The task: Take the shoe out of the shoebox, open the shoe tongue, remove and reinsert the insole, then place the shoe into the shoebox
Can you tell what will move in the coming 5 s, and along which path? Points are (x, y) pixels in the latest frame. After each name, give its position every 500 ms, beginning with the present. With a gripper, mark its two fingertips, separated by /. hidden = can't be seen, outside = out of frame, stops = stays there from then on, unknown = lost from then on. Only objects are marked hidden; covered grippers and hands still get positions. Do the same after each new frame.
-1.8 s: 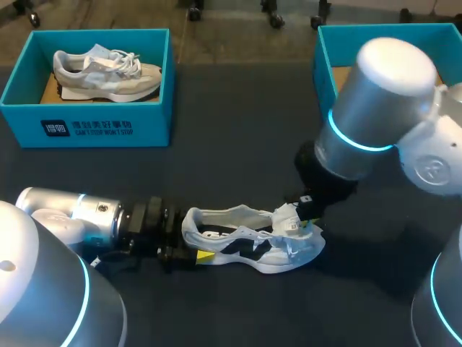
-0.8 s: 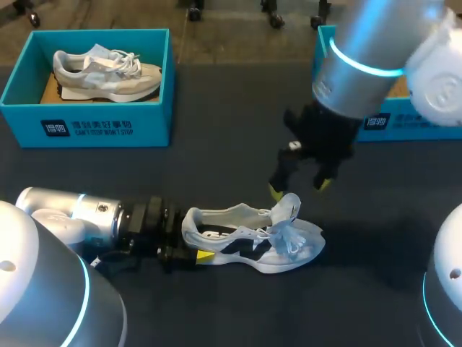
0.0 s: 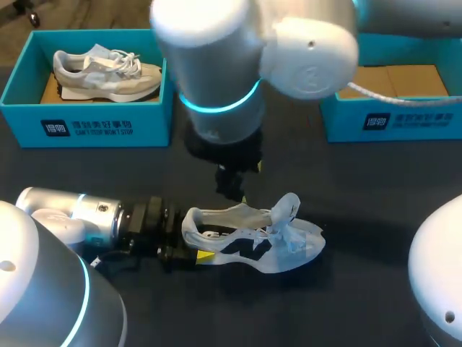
robot's right gripper: (242, 200)/(254, 174) (231, 193)/(231, 192) (221, 203)/(221, 203) (218, 217)/(218, 217) (219, 226)/(219, 226) (230, 226)/(230, 226) (243, 226)/(243, 226) (248, 233)/(249, 225) (249, 243)/(251, 231) (248, 244)/(248, 243) (246, 245)/(246, 244)

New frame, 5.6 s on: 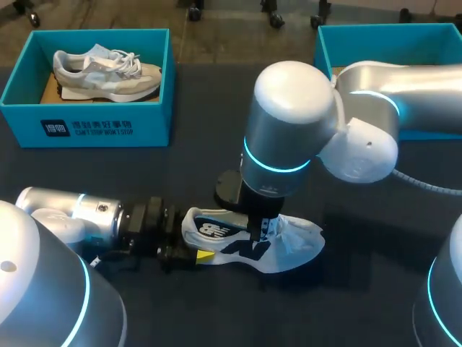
black insole with white logo: (251, 238) (252, 232) (252, 227) (249, 227) stops
robot's right gripper: (252, 233)/(252, 232) (255, 222)/(255, 222) (260, 219)/(260, 219) (248, 215)/(247, 208) (243, 213)/(240, 197) (238, 210)/(236, 204) (233, 205)/(233, 205) (231, 201)/(231, 201) (233, 208)/(231, 198) (221, 211)/(221, 203) (219, 218)/(219, 212)

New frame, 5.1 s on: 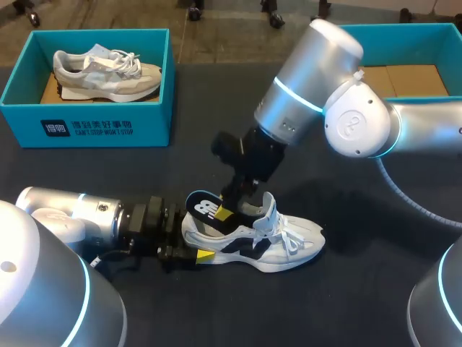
black insole with white logo: (247, 228) (247, 228) (247, 228) (243, 226) (239, 225) (239, 225) (232, 218) (224, 208) (212, 178) (223, 156) (246, 142)
robot's right gripper: (219, 219)/(219, 213) (223, 226)/(224, 222) (225, 223)/(225, 222) (215, 219)/(214, 214) (219, 223)/(218, 216) (220, 225)/(219, 219) (212, 214)/(212, 213) (209, 204)/(209, 203) (188, 165)/(187, 164) (204, 153)/(204, 152) (217, 122)/(216, 120)

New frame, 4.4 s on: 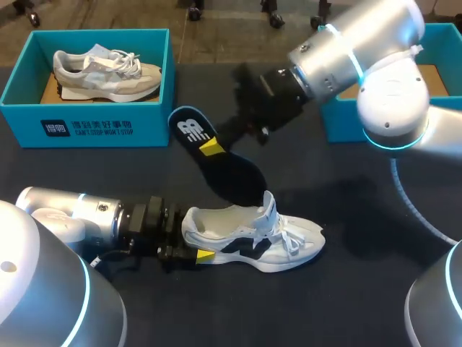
black insole with white logo: (219, 158) (241, 145) (264, 131) (287, 117) (296, 123) (305, 129) (313, 135) (319, 140) (323, 143) stops
robot's left gripper: (217, 224)/(214, 253) (217, 224)/(214, 253) (217, 224)/(214, 253) (217, 224)/(214, 253) (217, 224)/(214, 253) (217, 224)/(214, 253) (217, 224)/(214, 253) (217, 224)/(214, 253) (212, 223)/(205, 255) (195, 222)/(186, 254) (192, 219)/(182, 252)
robot's right gripper: (202, 152)/(202, 151) (208, 128)/(207, 127) (246, 124)/(246, 123) (275, 104)/(275, 103) (291, 109)/(291, 108) (306, 115)/(306, 114) (304, 120)/(303, 120) (313, 126)/(313, 125) stops

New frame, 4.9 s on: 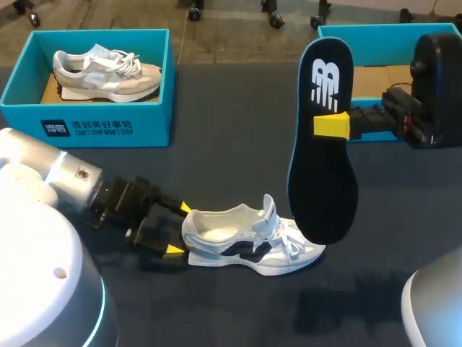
white sneaker with black logo: (253, 242) (253, 242) (253, 242) (253, 242) (253, 242) (253, 242) (253, 242) (249, 237) (241, 229) (235, 221) (231, 215)
robot's left gripper: (192, 219)/(183, 252) (196, 214)/(184, 247) (200, 210)/(189, 243) (203, 212)/(194, 246) (211, 200)/(205, 234) (235, 191)/(228, 225) (243, 202)/(240, 226) (242, 216)/(241, 218) (245, 208)/(244, 210) (230, 198)/(229, 200) (229, 189)/(227, 190)

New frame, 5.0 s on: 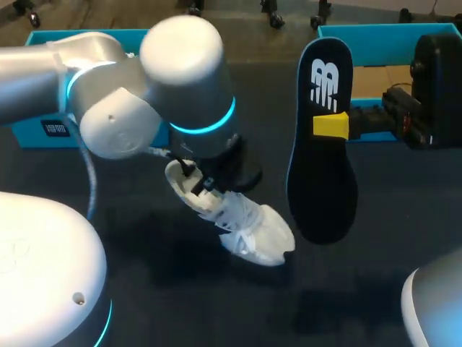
white sneaker with black logo: (231, 215) (223, 216) (212, 219) (214, 229) (220, 237) (225, 240) (234, 241) stops
robot's left gripper: (229, 189)/(227, 190) (222, 191)/(221, 192) (218, 190)/(216, 191) (224, 205)/(222, 206) (231, 213)/(229, 213) (237, 217)/(235, 217) (245, 220)/(243, 220) (264, 214)/(246, 216) (276, 177)/(238, 192) (257, 162)/(224, 181) (256, 138)/(231, 164)

